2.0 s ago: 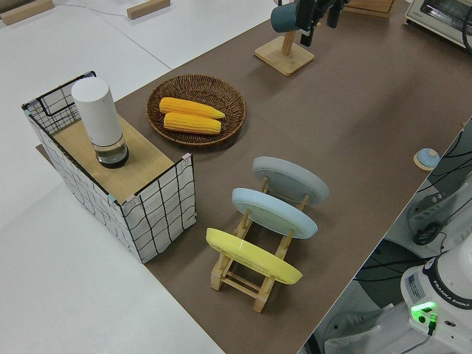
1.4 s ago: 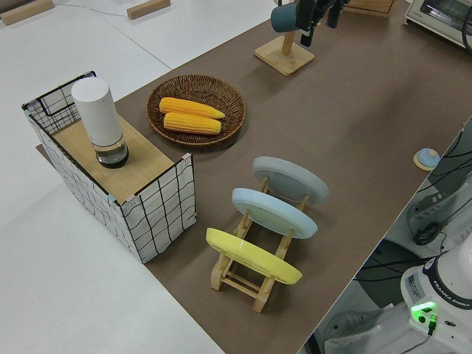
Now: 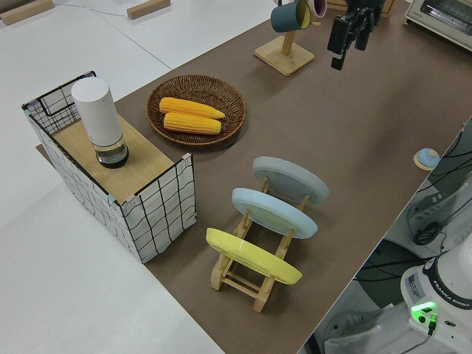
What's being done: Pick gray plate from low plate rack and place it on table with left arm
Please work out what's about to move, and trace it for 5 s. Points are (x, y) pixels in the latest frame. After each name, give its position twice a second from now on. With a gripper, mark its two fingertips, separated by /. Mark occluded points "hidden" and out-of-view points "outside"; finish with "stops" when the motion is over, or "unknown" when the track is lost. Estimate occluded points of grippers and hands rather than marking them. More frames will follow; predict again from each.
gray plate: (291, 181) (291, 181) (291, 181) (291, 181) (291, 181) (291, 180) (291, 179) (292, 177) (301, 158) (310, 140) (317, 126)
black robot gripper: (336, 68)/(360, 49) (325, 92)/(346, 70) (310, 115)/(330, 91) (294, 138)/(313, 114) (286, 161)/(305, 138) (280, 180)/(297, 159) (282, 178)/(291, 166) (285, 175)/(287, 171) (293, 156)/(295, 153) (301, 138)/(304, 134) (308, 125)/(310, 121)

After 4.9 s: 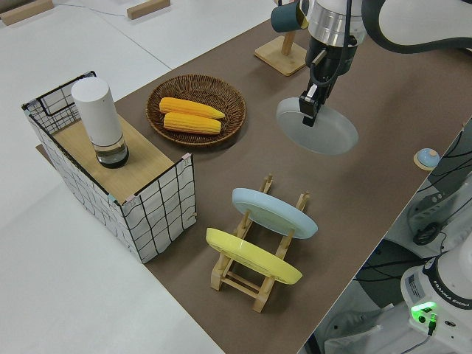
gray plate: (317, 126) hidden hidden hidden hidden (335, 145) (334, 147) (333, 149) stops
black robot gripper: (308, 124)/(310, 120) (310, 128)/(312, 124) (313, 132)/(315, 129) (313, 137)/(316, 134) (311, 144)/(313, 141) (308, 151)/(311, 148) (305, 156)/(315, 144) (301, 160)/(320, 140) (298, 146)/(322, 121) (296, 114)/(321, 90) (297, 88)/(323, 66)

